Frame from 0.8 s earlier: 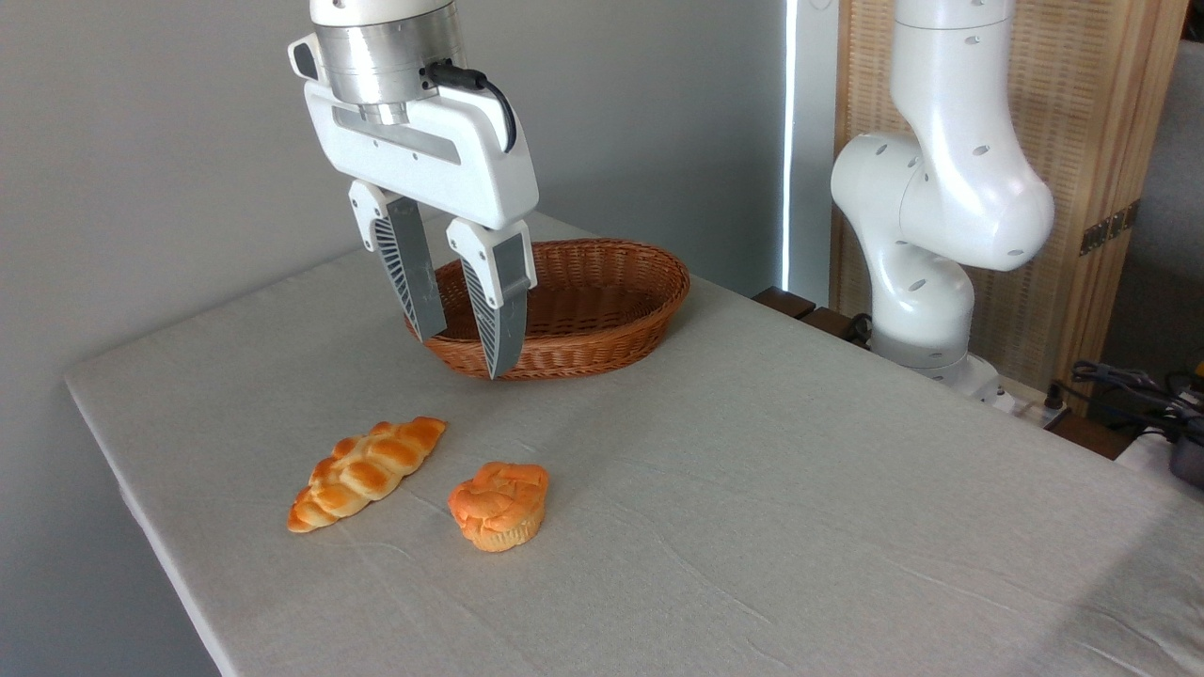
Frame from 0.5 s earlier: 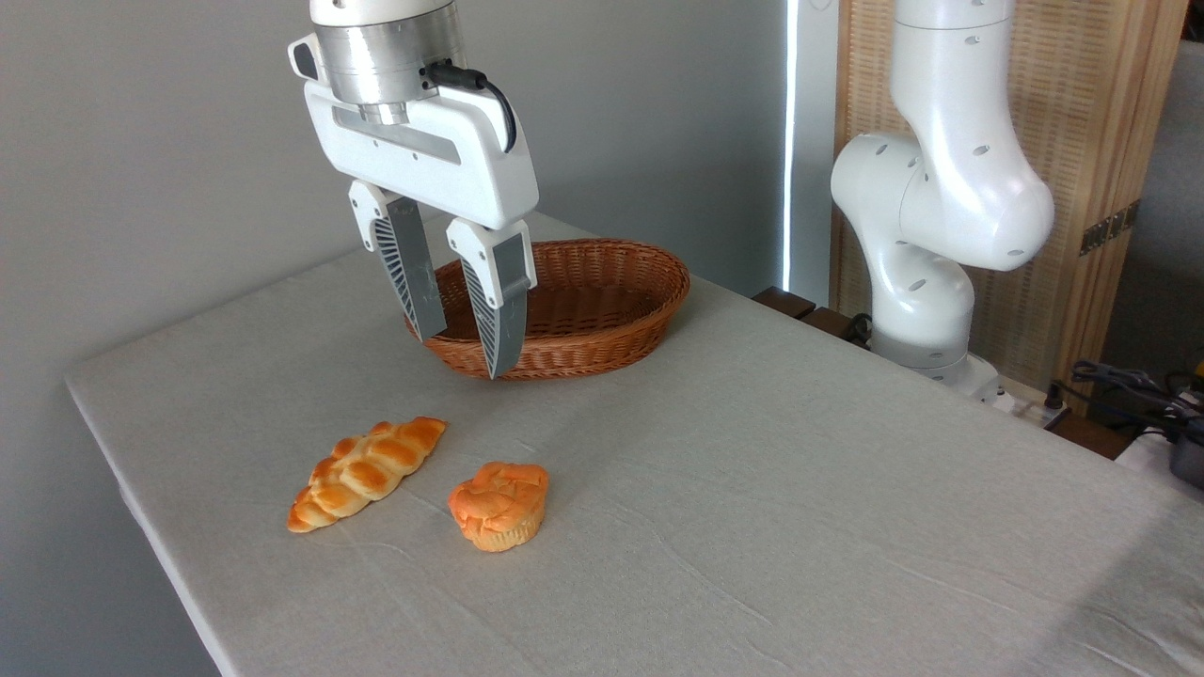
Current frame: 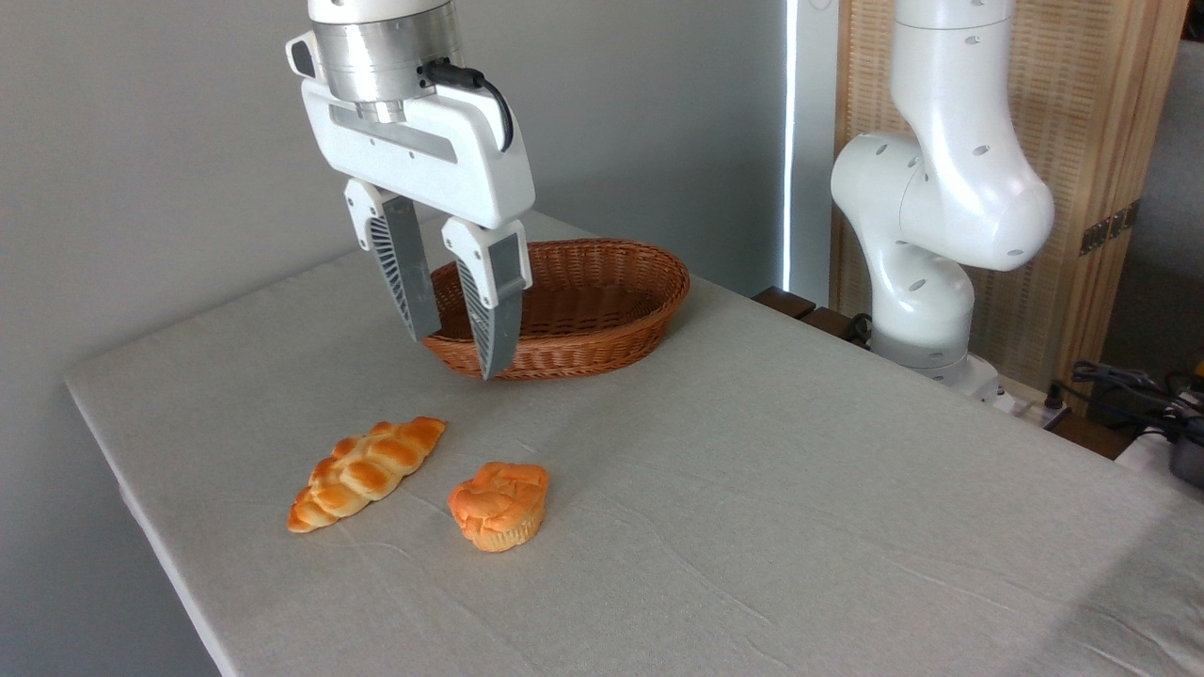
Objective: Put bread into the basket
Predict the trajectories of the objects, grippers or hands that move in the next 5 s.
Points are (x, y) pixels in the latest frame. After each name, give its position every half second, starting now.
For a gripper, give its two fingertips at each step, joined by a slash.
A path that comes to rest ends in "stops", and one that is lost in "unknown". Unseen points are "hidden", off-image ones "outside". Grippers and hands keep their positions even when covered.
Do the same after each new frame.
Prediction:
braided golden bread loaf: (367, 472) (367, 472) (367, 472) (367, 472) (367, 472) (366, 471) (364, 469) (346, 455) (365, 329) (487, 246) (494, 282)
white gripper with gray fingers: (419, 340)/(489, 380) (379, 375)/(431, 419) (357, 416)/(400, 463) (340, 427)/(385, 475) (341, 441)/(382, 487) (347, 452)/(380, 490) (353, 453)/(374, 478) (339, 440)/(357, 463) (357, 314)/(378, 335) (482, 237)/(491, 254) (482, 255)/(493, 279)

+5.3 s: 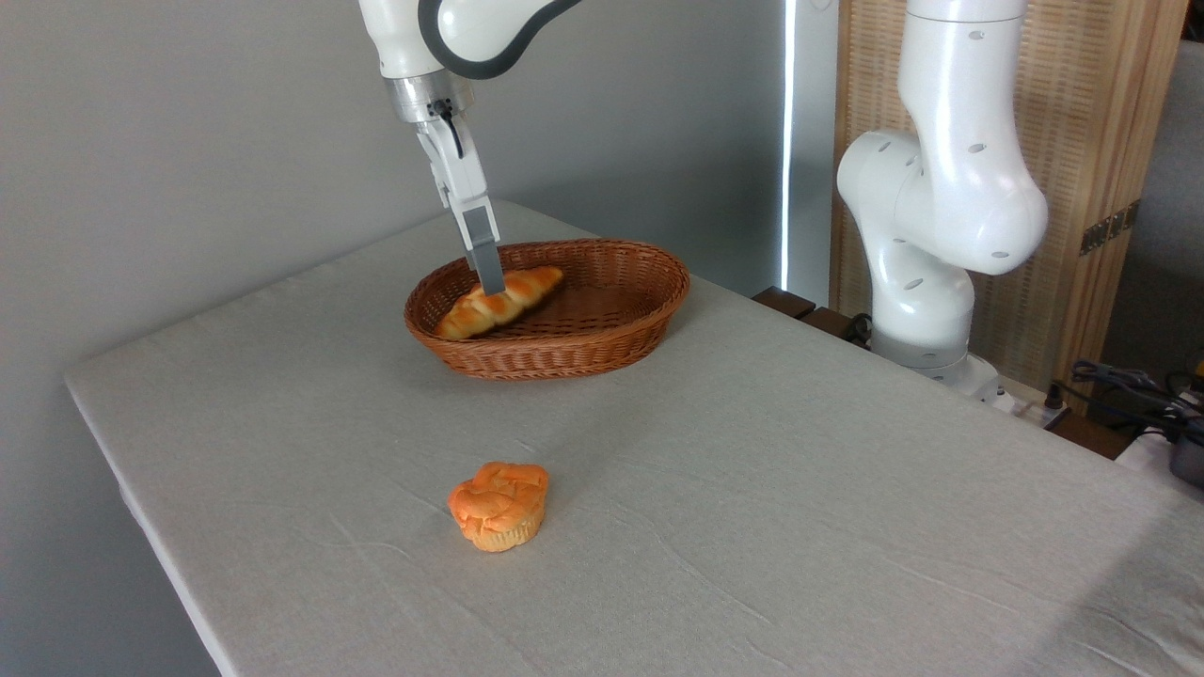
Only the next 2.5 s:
white gripper with gray fingers: (482, 265)/(495, 293) (448, 260)/(482, 293) (421, 270)/(476, 305) (412, 291)/(476, 327) (416, 298)/(480, 336) (423, 305)/(491, 342)

